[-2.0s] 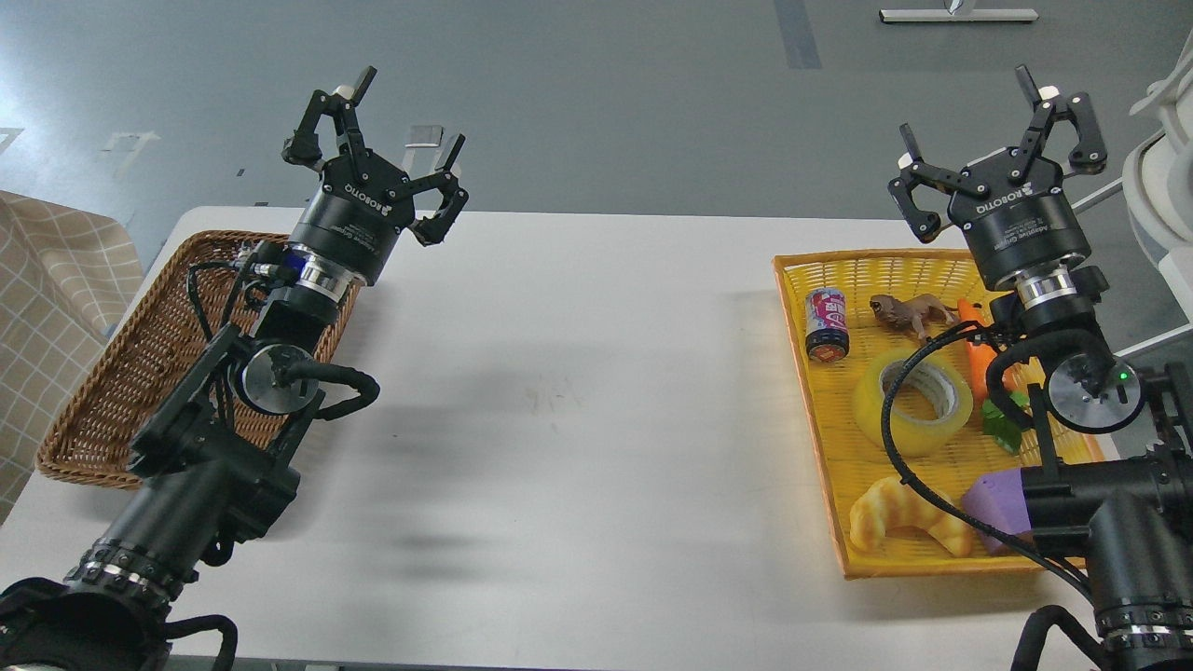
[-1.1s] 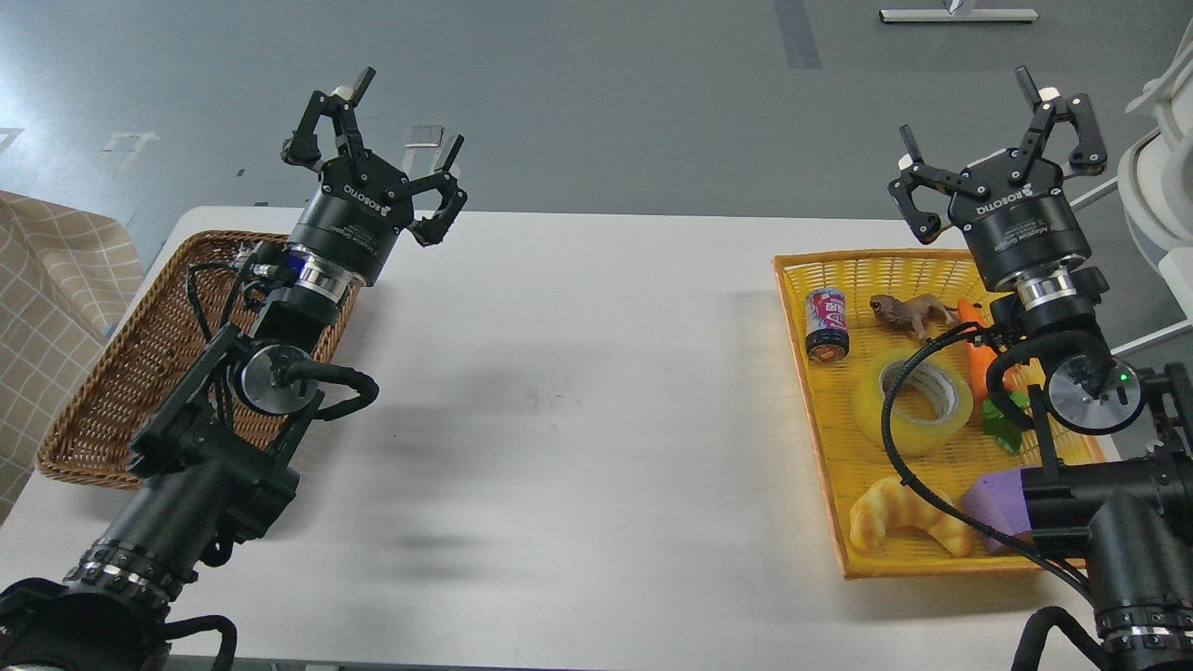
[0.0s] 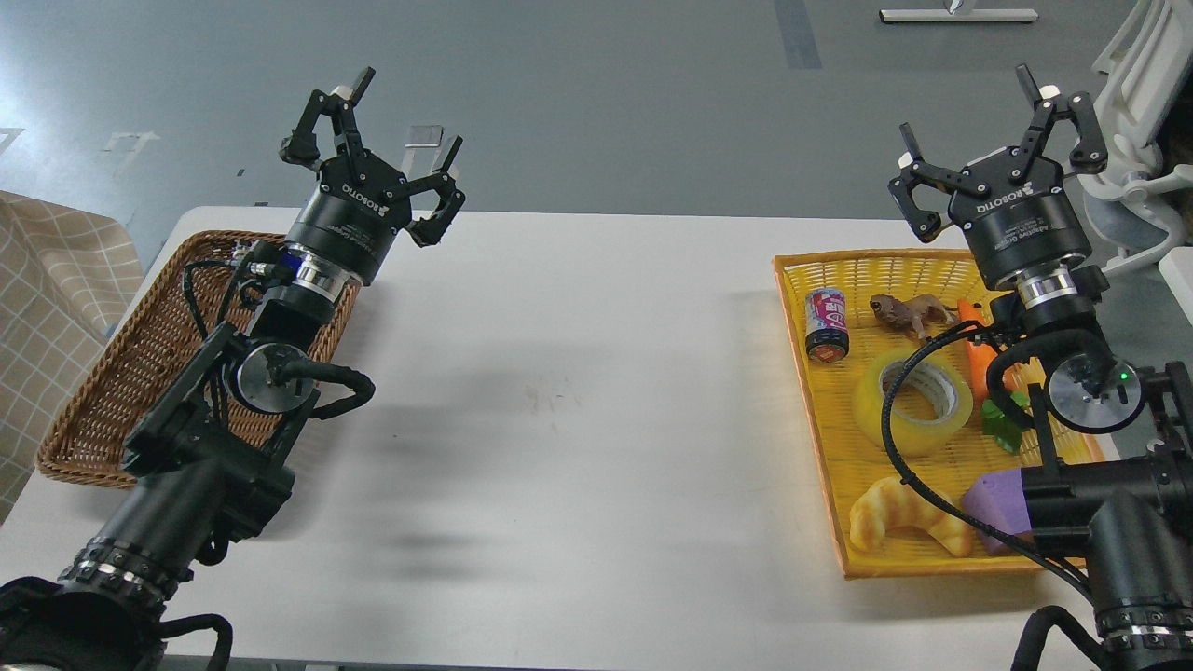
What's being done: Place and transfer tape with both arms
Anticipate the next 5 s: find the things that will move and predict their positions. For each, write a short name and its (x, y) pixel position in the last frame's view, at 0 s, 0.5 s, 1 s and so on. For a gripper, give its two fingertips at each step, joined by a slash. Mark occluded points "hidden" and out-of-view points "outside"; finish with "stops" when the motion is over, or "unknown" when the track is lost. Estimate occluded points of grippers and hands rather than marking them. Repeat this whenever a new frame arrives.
robot's right gripper: (1024, 68)/(915, 120) (1024, 68)/(915, 121) (1024, 69)/(915, 121) (989, 71)/(886, 127) (913, 85)/(835, 161) (819, 171)/(823, 240) (898, 222)/(957, 250) (939, 332)/(1014, 341) (936, 386)/(1005, 384) (939, 391)/(982, 391) (947, 390)/(963, 390)

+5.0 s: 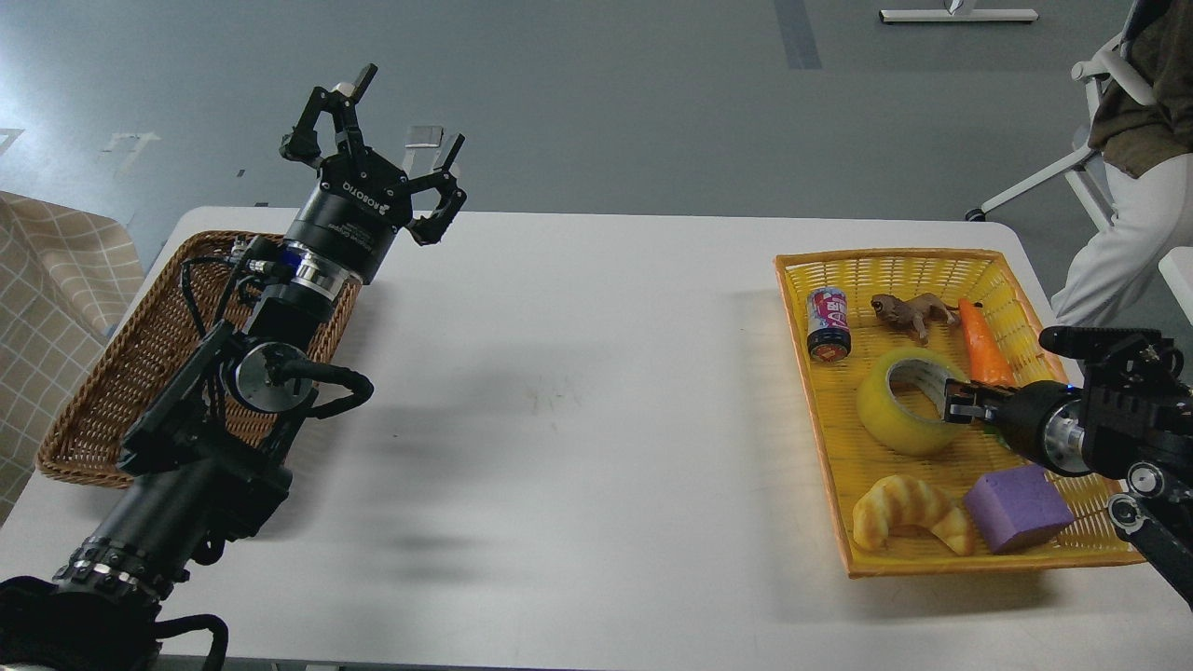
yellow tape roll: (915, 401) (903, 361) (871, 303) (785, 253) (640, 333) (585, 387) (574, 409) (574, 421) stops
robot's right gripper: (947, 390)/(962, 390) (945, 363)/(945, 363) (941, 268)/(941, 268) (819, 234)/(819, 234) (679, 302)/(679, 302) (613, 360)/(613, 360) (602, 382)/(602, 382) (600, 389)/(600, 389) (575, 411)/(633, 379) (599, 367)/(663, 340) (668, 267)/(735, 261)

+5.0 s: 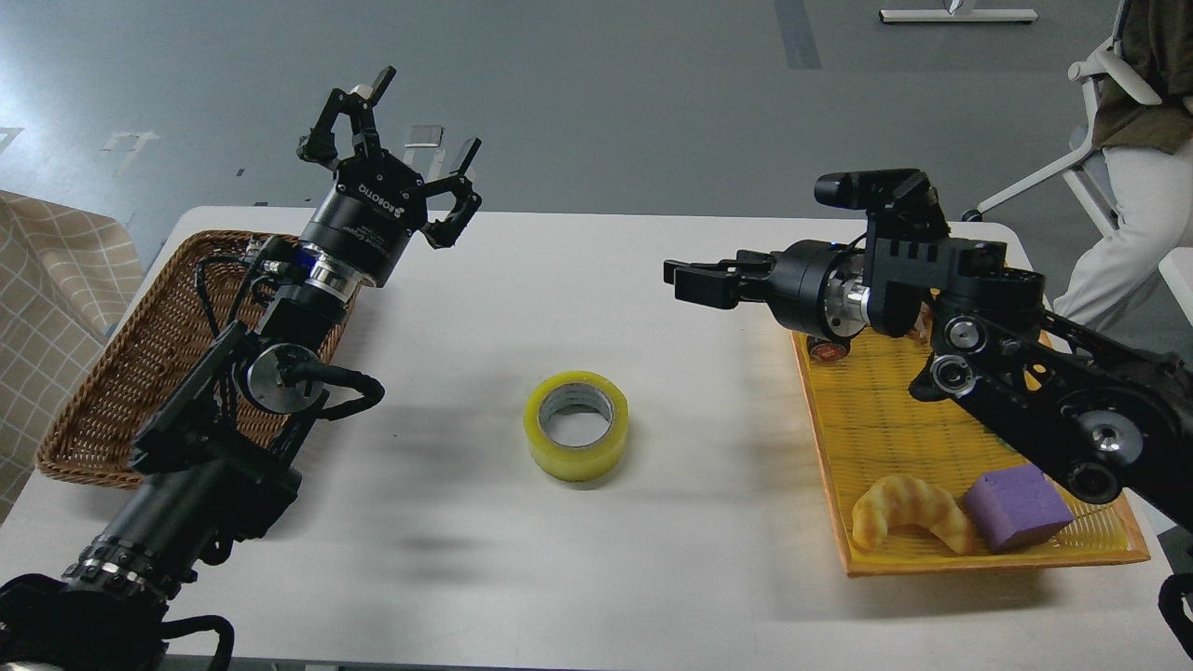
robot's left gripper: (388, 73)/(467, 136) (394, 79)/(471, 143) (392, 70)/(469, 136) (368, 70)/(444, 137) (455, 66)/(485, 143) (589, 197)/(552, 212) (617, 340)/(567, 298) (597, 376)/(545, 330) (583, 398)/(530, 355) (559, 386)/(559, 386) (564, 387)/(564, 387)
robot's right gripper: (667, 270)/(733, 263) (756, 84)/(776, 145) outside/(891, 38) (970, 20)/(879, 105) (972, 55)/(881, 136) (1020, 111)/(927, 181) (1023, 134)/(931, 202) (1019, 146)/(929, 212) (1015, 157)/(926, 222) stops

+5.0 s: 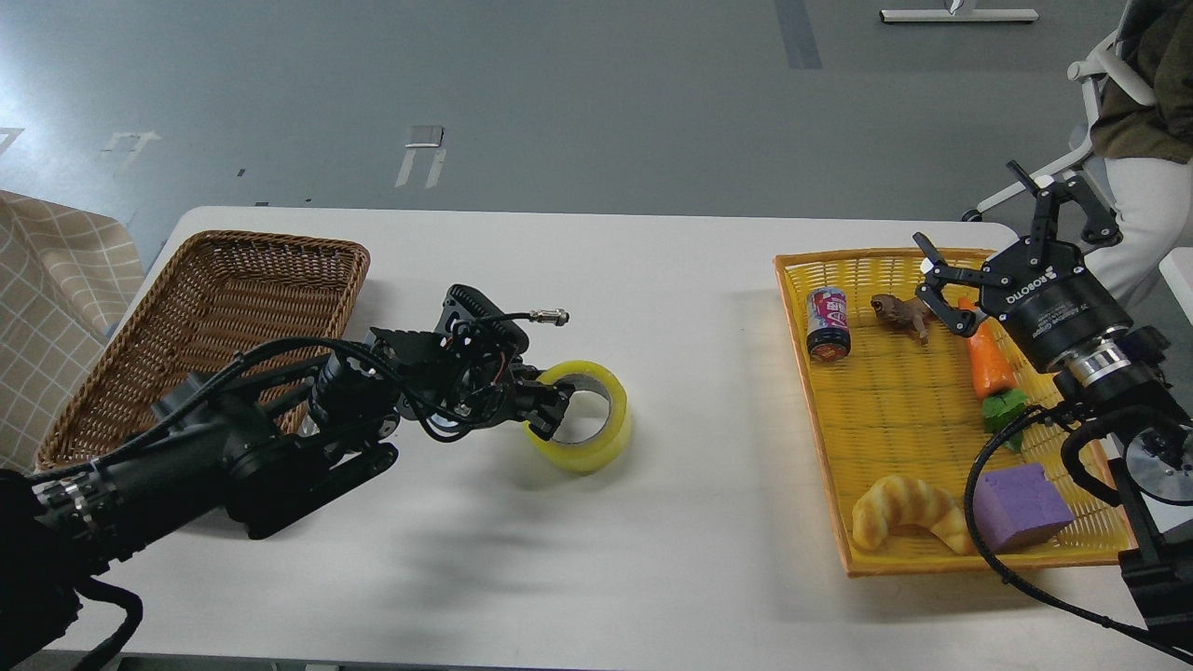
yellow tape roll: (578, 416) (513, 250) (350, 238) (232, 314) (217, 374) (213, 388) stops
robot's left gripper: (565, 383)/(565, 383) (504, 225)/(504, 225) (296, 217)/(296, 217) (196, 301)/(196, 301) (189, 356)/(189, 356) (200, 376)/(171, 368) (224, 361)/(170, 353) (304, 166)/(264, 210) (357, 23)/(381, 114) (398, 44)/(455, 132) (421, 92)/(487, 171)
robot's right gripper: (1014, 164)/(925, 228) (1014, 164)/(925, 228) (1010, 161)/(921, 226) (1001, 166)/(913, 229) (1001, 166)/(913, 229) (1001, 168)/(913, 231) (1002, 170)/(914, 232) (1003, 164)/(914, 227) (1010, 136)/(918, 202) (1016, 81)/(920, 153) (974, 72)/(880, 143)

